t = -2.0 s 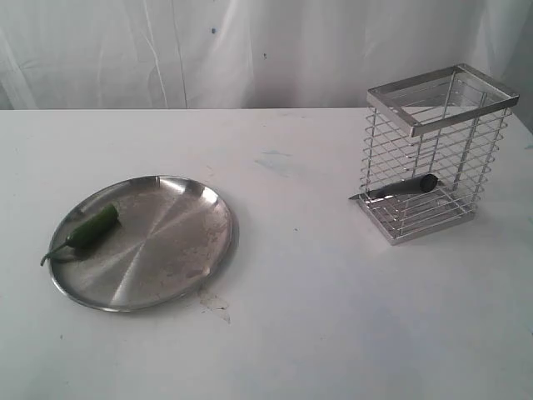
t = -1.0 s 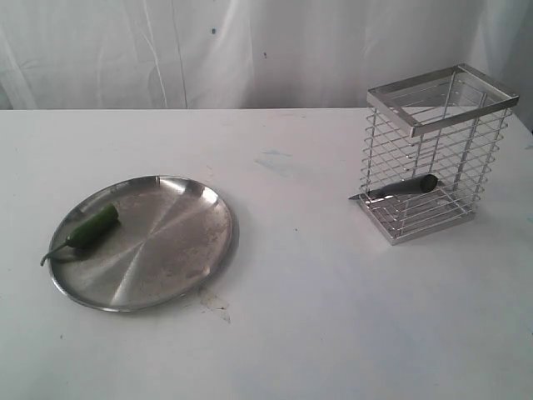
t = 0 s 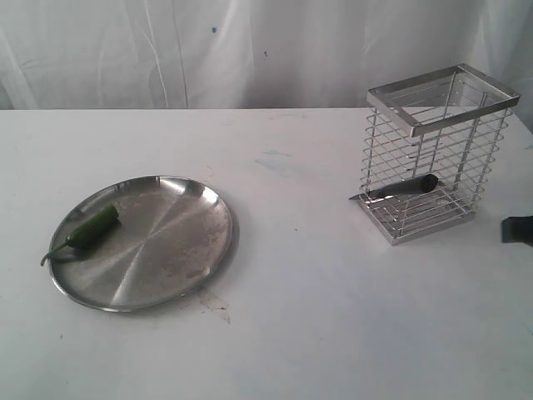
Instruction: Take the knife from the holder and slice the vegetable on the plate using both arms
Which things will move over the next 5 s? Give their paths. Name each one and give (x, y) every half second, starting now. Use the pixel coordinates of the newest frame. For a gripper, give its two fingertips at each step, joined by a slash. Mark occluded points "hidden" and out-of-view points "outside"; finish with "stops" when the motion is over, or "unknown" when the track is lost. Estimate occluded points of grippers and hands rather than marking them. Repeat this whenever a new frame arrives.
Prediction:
black-handled knife: (398, 188) (398, 188) (398, 188) (398, 188) (398, 188) (398, 188) (387, 192) (389, 207) (406, 193) (425, 172) (402, 158)
metal wire holder: (435, 155) (435, 155) (435, 155) (435, 155) (435, 155) (435, 155) (413, 152) (397, 159) (398, 162) (402, 163) (404, 163)
robot's right gripper: outside (417, 249)/(417, 249) (396, 217)/(437, 230) (387, 176)/(422, 207) (391, 180)/(419, 205) (389, 174)/(412, 198) (393, 182)/(404, 196) (401, 170)/(412, 184) (440, 169)/(455, 177) (456, 147)/(473, 153) (491, 99)/(508, 106)

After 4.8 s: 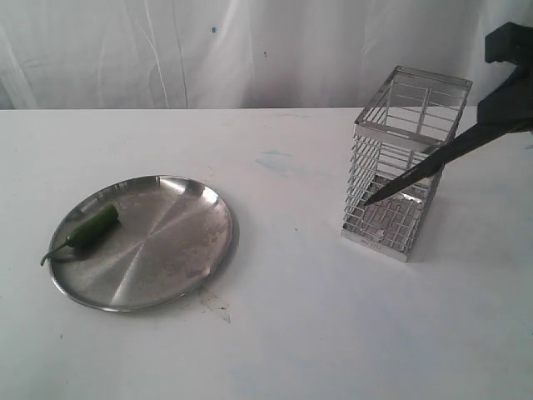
black-handled knife: (437, 160) (349, 155) (265, 172) (201, 203) (172, 205) (176, 216) (188, 224) (201, 231) stops
metal wire holder: (404, 163) (404, 163) (404, 163) (404, 163) (404, 163) (404, 163) (404, 163) (404, 163) (404, 163) (404, 163) (421, 158)
robot's right gripper: (476, 120)/(494, 127) (420, 78)/(434, 88) (317, 152)/(325, 164) (228, 155)/(239, 164) (195, 185)/(206, 193) (198, 188)/(209, 195) (210, 220)/(225, 225) (205, 237)/(231, 245) (240, 269)/(260, 266) (225, 256)/(242, 254) (285, 209)/(302, 205)

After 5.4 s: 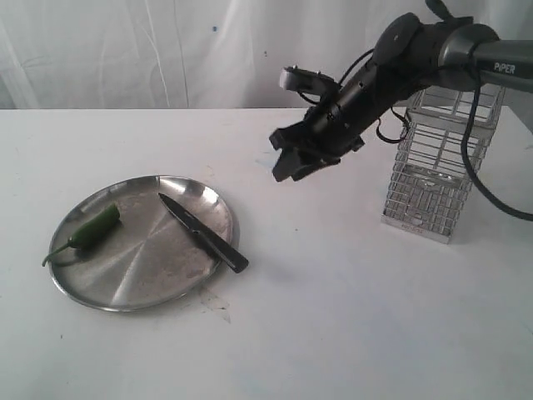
black-handled knife: (203, 233) (203, 233) (203, 233) (203, 233) (203, 233) (203, 233) (202, 232) (200, 231) (197, 231) (206, 217) (211, 207)
robot's right gripper: (271, 182)/(287, 181) (228, 187)/(241, 191) (223, 250)/(257, 256) (212, 267)/(247, 272) (205, 264)/(239, 272) (207, 264)/(235, 271) (210, 264)/(231, 270) (204, 270)/(224, 278) (210, 274)/(220, 278) (243, 257)/(253, 256) (317, 299)/(328, 284)

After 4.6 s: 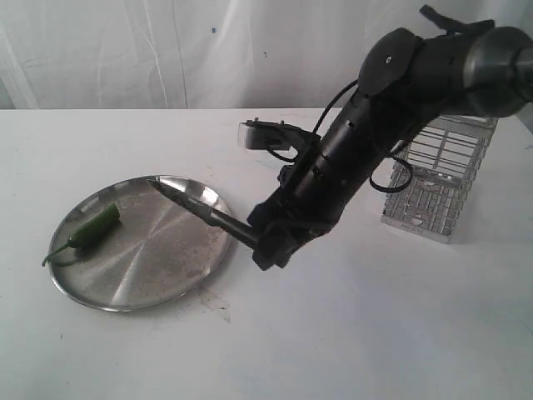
black-handled knife: (208, 214) (211, 205) (215, 196) (232, 188) (242, 177) (259, 163) (257, 161) (257, 161) (257, 165) (229, 191) (207, 207)
green pepper: (92, 229) (92, 229) (92, 229) (92, 229) (92, 229) (90, 228) (93, 235) (160, 236) (150, 237) stops
robot's left gripper: outside outside outside outside (76, 239)/(81, 249) (82, 219)/(109, 247) (86, 225)/(102, 234) (155, 223)/(161, 236) (143, 225)/(153, 237) (132, 181)/(154, 202) (135, 174)/(138, 174)
robot's right gripper: (253, 269)/(263, 264) (321, 295)/(332, 280) (272, 292)/(283, 282) (270, 253)/(281, 247) (273, 241)/(285, 236) (287, 228)/(299, 225) (283, 226)/(296, 224) (283, 226)/(296, 224) (283, 229)/(295, 227) (281, 237)/(293, 233) (265, 270)/(278, 262)

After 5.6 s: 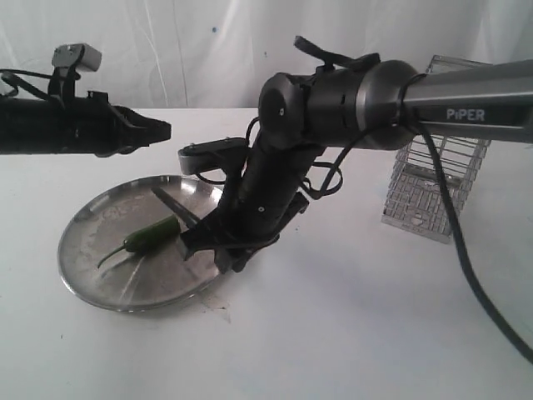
black-handled knife: (185, 217) (184, 220) (184, 223) (188, 223) (188, 224) (188, 227) (188, 237) stops
robot's left gripper: (164, 132)/(166, 132) (180, 160)/(181, 160) (178, 171)/(180, 171) (171, 176)/(173, 176) (171, 185)/(173, 185) (174, 195)/(175, 195) (172, 217)/(174, 216) (174, 207)/(176, 207) (160, 212)/(161, 212) (162, 215)/(164, 215) (163, 204)/(165, 204)
robot's right gripper: (217, 272)/(230, 265) (227, 278)/(241, 271) (221, 282)/(235, 274) (228, 281)/(241, 273) (228, 282)/(242, 273) (228, 282)/(242, 274) (232, 296)/(245, 288) stops

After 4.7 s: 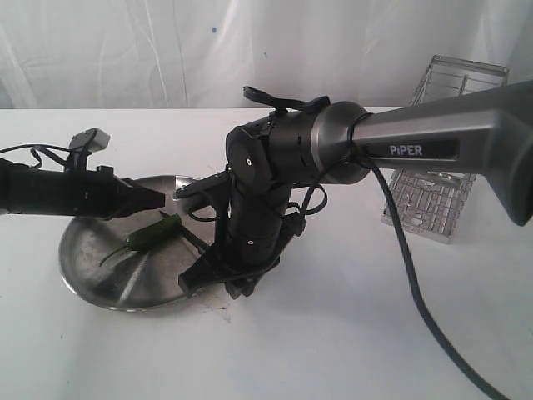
black-handled knife: (189, 237) (189, 237) (198, 247) (208, 251) (207, 236) (220, 230) (244, 245) (227, 245) (231, 211) (233, 223) (202, 202)
green pepper: (151, 235) (151, 235) (153, 241) (152, 242) (142, 228) stops
small green pepper slice: hidden hidden hidden (185, 231) (195, 227) stops
robot's left gripper: (161, 200)/(163, 200) (164, 206)/(166, 205) (166, 219)/(167, 219) (169, 214)/(171, 214) (153, 157)/(154, 156) (97, 200)/(100, 200) (94, 218)/(96, 217) (99, 186)/(101, 185) (120, 212)/(129, 215) (129, 184)/(152, 189) (113, 159)/(115, 159)
robot's right gripper: (231, 296)/(244, 288) (231, 296)/(244, 288) (243, 303)/(255, 294) (263, 314)/(275, 303) (253, 300)/(266, 291) (266, 316)/(282, 306) (295, 336)/(312, 325) (280, 335)/(293, 321) (281, 268)/(296, 260) (267, 308)/(282, 300) (229, 275)/(244, 268)

